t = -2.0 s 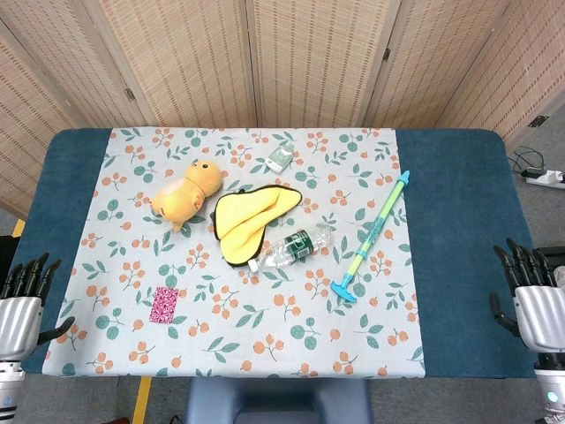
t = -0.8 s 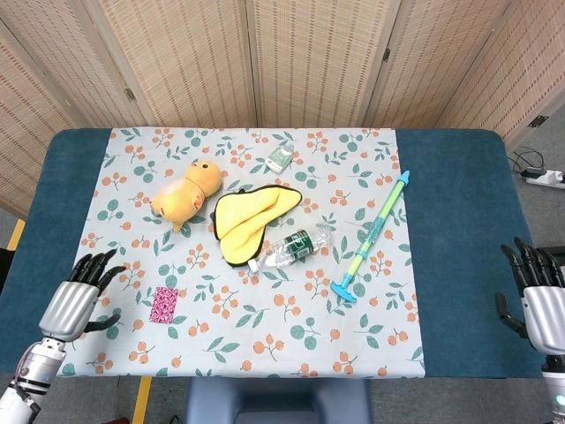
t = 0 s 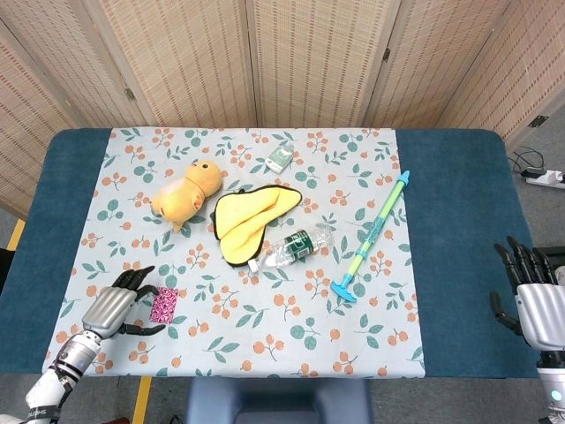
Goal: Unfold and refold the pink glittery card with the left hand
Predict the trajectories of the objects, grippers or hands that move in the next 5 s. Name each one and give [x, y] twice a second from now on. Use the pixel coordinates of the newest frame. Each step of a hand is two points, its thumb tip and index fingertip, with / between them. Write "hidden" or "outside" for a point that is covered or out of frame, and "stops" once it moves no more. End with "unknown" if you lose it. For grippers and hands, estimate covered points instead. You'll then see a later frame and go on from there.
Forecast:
pink patterned card: [163, 305] [163, 305] [160, 304] [153, 304] [153, 304] [151, 304] [143, 304] [134, 305] stops
pink patterned card: hidden hidden hidden [162, 305] [162, 305] [161, 305] [153, 305] [145, 305] stops
left robot hand: [165, 326]/[158, 292] [172, 333]/[166, 300] [170, 333]/[162, 302] [160, 329]/[151, 300] [162, 327]/[152, 298] [175, 331]/[166, 301] [162, 329]/[151, 301] [153, 327]/[141, 300] [147, 327]/[134, 301] [139, 323]/[122, 299] [155, 329]/[141, 302]

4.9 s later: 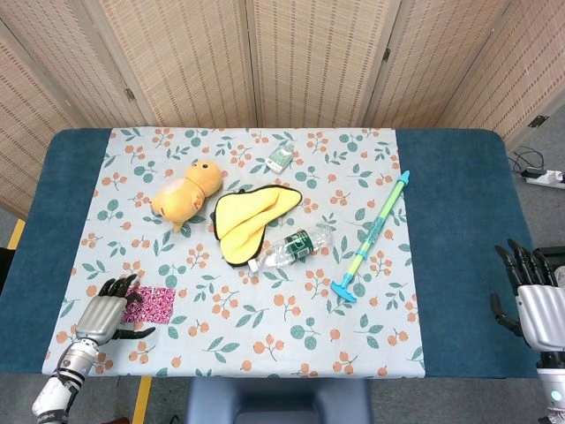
pink patterned card: [132, 305] [129, 306] [120, 307] [120, 307] [118, 307] [108, 309] hidden [108, 309] stops
left robot hand: [155, 329]/[141, 301] [153, 330]/[139, 304] [138, 329]/[123, 304] [148, 331]/[133, 305] [143, 331]/[127, 307] [132, 330]/[116, 306] [144, 329]/[141, 290] [152, 328]/[158, 285] [154, 326]/[160, 286] stops
right robot hand: [493, 294]/[496, 246] [493, 293]/[495, 246] [493, 293]/[494, 246] [494, 294]/[497, 246] [493, 293]/[495, 246] [493, 294]/[496, 246] [499, 295]/[502, 247] [501, 294]/[505, 247] stops

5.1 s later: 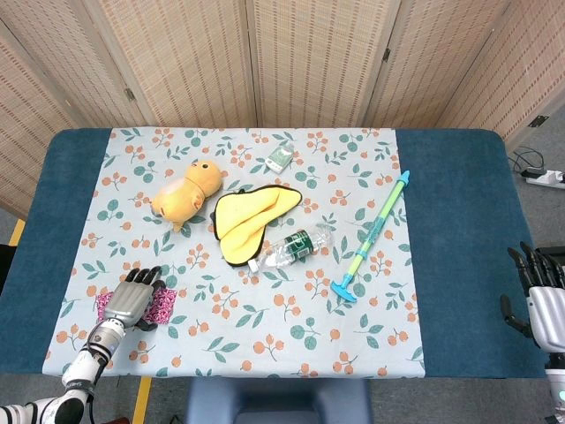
pink patterned card: [162, 306] [157, 305] [135, 302] [104, 307] [106, 308] [106, 310] [107, 309] hidden hidden hidden hidden
left robot hand: [157, 325]/[164, 287] [152, 323]/[158, 287] [131, 322]/[135, 284] [101, 328]/[99, 289] [105, 329]/[102, 291] [106, 330]/[102, 291] [110, 334]/[110, 288] [124, 328]/[131, 286] [132, 326]/[140, 285] stops

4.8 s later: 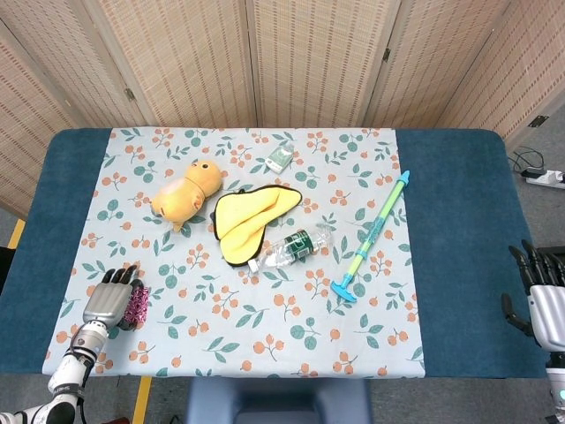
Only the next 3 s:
pink patterned card: [136, 305] [133, 305] [113, 307] [108, 307] stops
left robot hand: [136, 325]/[142, 286] [132, 323]/[138, 287] [110, 328]/[116, 289] [105, 329]/[111, 288] [105, 329]/[110, 289] [107, 331]/[110, 287] [103, 314]/[101, 263]

